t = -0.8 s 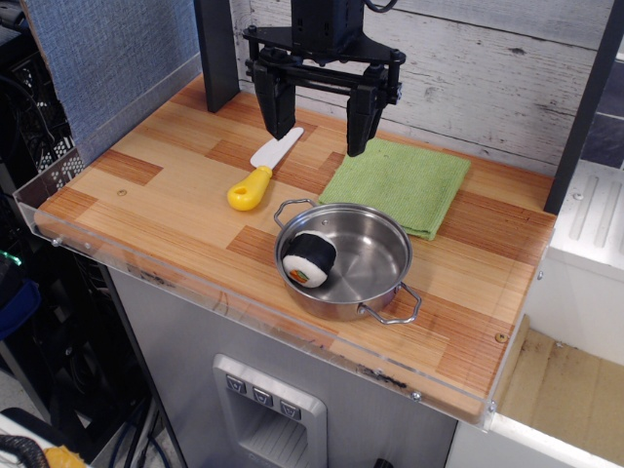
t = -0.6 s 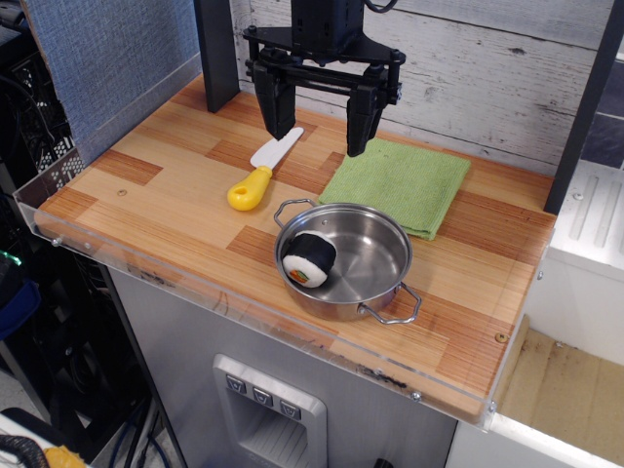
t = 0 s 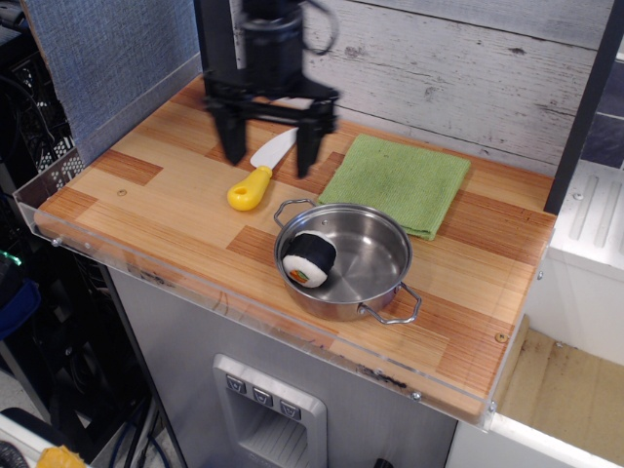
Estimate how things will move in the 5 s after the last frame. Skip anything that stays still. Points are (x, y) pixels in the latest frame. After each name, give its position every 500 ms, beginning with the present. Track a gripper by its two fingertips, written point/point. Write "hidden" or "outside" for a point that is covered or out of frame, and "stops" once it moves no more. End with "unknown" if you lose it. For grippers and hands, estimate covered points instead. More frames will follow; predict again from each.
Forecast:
toy knife with yellow handle: (263, 171) (263, 171) (263, 171) (253, 162) (235, 147) (237, 130) (386, 163) (497, 221) (481, 224) (473, 232) (481, 246)
black robot gripper: (235, 164)/(302, 176) (209, 167)/(269, 178) (227, 180)/(284, 193) (226, 176)/(277, 189) (214, 162)/(255, 172) (222, 146)/(255, 154) (367, 179)/(404, 188) (472, 238)/(513, 250) (457, 244)/(494, 256) (450, 251)/(486, 264) (449, 258)/(501, 275)

